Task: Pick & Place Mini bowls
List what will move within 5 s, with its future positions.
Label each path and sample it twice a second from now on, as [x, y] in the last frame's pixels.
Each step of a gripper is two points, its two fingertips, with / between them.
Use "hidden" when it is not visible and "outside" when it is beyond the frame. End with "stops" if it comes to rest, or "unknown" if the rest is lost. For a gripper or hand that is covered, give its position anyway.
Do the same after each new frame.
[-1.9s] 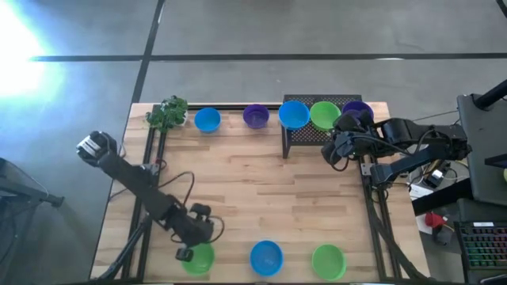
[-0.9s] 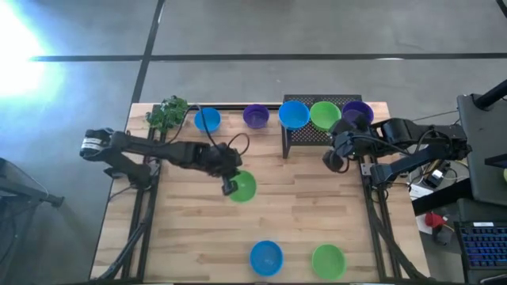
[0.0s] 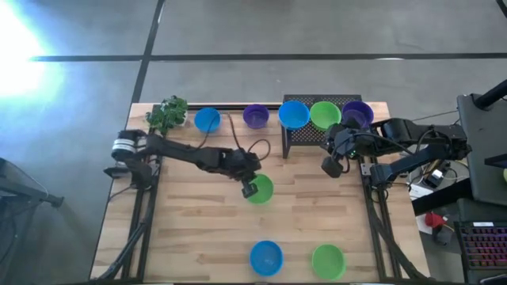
robot's left gripper: [257, 176]/[257, 176] [258, 179]/[258, 179] [258, 177]/[259, 180] [266, 172]/[267, 176] [258, 169]/[258, 173] [243, 167]/[243, 172] [234, 165]/[235, 170] [230, 163]/[231, 168] [229, 163]/[229, 168] stops
robot's right gripper: [321, 147]/[321, 147] [321, 147]/[321, 147] [321, 147]/[321, 147] [314, 148]/[314, 148] [301, 154]/[301, 154] [289, 171]/[289, 171] [289, 175]/[289, 175] [283, 181]/[283, 178] [270, 182]/[271, 177] stops

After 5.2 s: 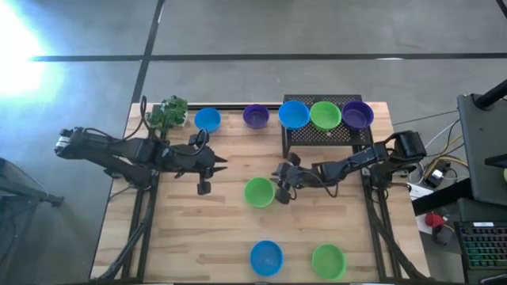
robot's right gripper: [270, 179]/[271, 175] [268, 179]/[269, 175] [267, 181]/[268, 176] [261, 186]/[262, 181] [260, 184]/[261, 180] [262, 177]/[263, 174] [264, 183]/[265, 180] [266, 184]/[267, 183] [265, 182]/[265, 182] [258, 180]/[258, 180] [257, 174]/[257, 174]

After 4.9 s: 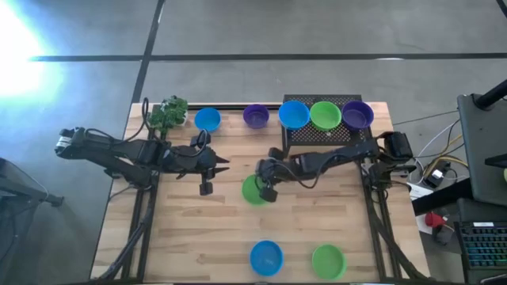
green mini bowl: [257, 189] [262, 180] [285, 147] [306, 126] [324, 108] [324, 109] [325, 111] stops
robot's right gripper: [257, 175]/[257, 175] [261, 166]/[261, 166] [288, 136]/[288, 136] [317, 106]/[317, 106] [334, 98]/[334, 98] [336, 99]/[336, 99] [335, 102]/[336, 102] [333, 103]/[338, 99] [337, 106]/[341, 103] stops

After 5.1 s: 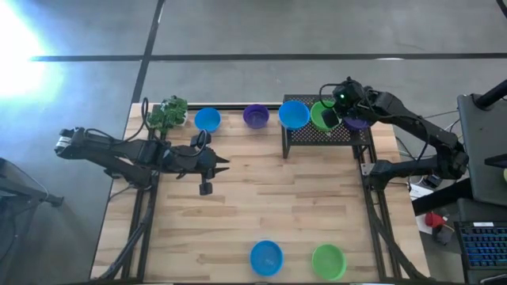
purple mini bowl: [256, 116] [256, 116] [256, 116] [256, 116] [256, 116] [256, 116] [255, 116] [254, 115] [250, 119] [253, 142] [260, 172]
robot's left gripper: [229, 161]/[230, 167] [232, 154]/[233, 159] [239, 139]/[240, 144] [244, 132]/[245, 136] [250, 124]/[251, 128] [254, 124]/[254, 128] [254, 124]/[254, 127] [253, 126]/[253, 129] [249, 132]/[249, 132] [254, 155]/[254, 155] [260, 193]/[260, 193]
robot's right gripper: [337, 106]/[340, 104] [336, 106]/[338, 104] [328, 112]/[330, 110] [328, 114]/[330, 112] [328, 114]/[330, 112] [328, 114]/[330, 111] [328, 113]/[330, 111] [328, 113]/[330, 111] [328, 113]/[330, 111] [328, 113]/[329, 111] [323, 117]/[325, 115]

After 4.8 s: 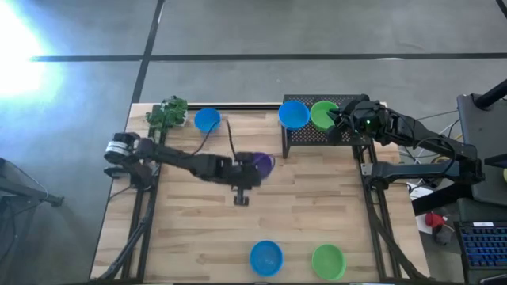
purple mini bowl: [259, 165] [263, 181] [267, 190] stops
robot's left gripper: [258, 181]/[258, 181] [260, 200]/[260, 200] [266, 206]/[266, 206] [268, 207]/[268, 207] [270, 205]/[269, 208] [268, 189]/[268, 192] [255, 165]/[255, 168] [244, 156]/[245, 159] stops
robot's right gripper: [327, 113]/[329, 111] [319, 123]/[320, 121] [317, 127]/[319, 125] [317, 127]/[319, 125] [317, 127]/[319, 125] [312, 162]/[312, 159] [308, 176]/[307, 174] [297, 182]/[297, 179] [288, 187]/[287, 181] [278, 188]/[277, 183] [274, 179]/[274, 175]

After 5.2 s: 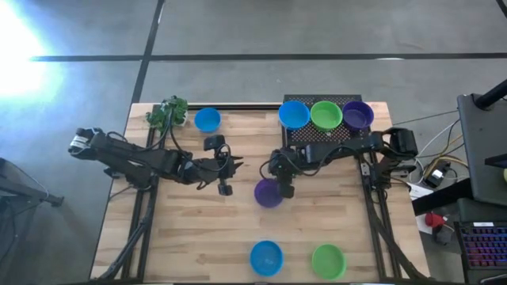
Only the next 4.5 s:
purple mini bowl: [269, 192] [270, 190] [273, 191] [282, 181] [293, 167] [303, 154] [337, 112] [355, 102] [359, 106] [358, 111]
robot's right gripper: [275, 180]/[275, 176] [275, 181]/[275, 178] [275, 181]/[276, 180] [274, 180]/[274, 180] [280, 175]/[280, 175] [306, 139]/[306, 138] [347, 101]/[347, 101] [368, 93]/[368, 93] [376, 99]/[376, 99] [374, 103]/[374, 103]

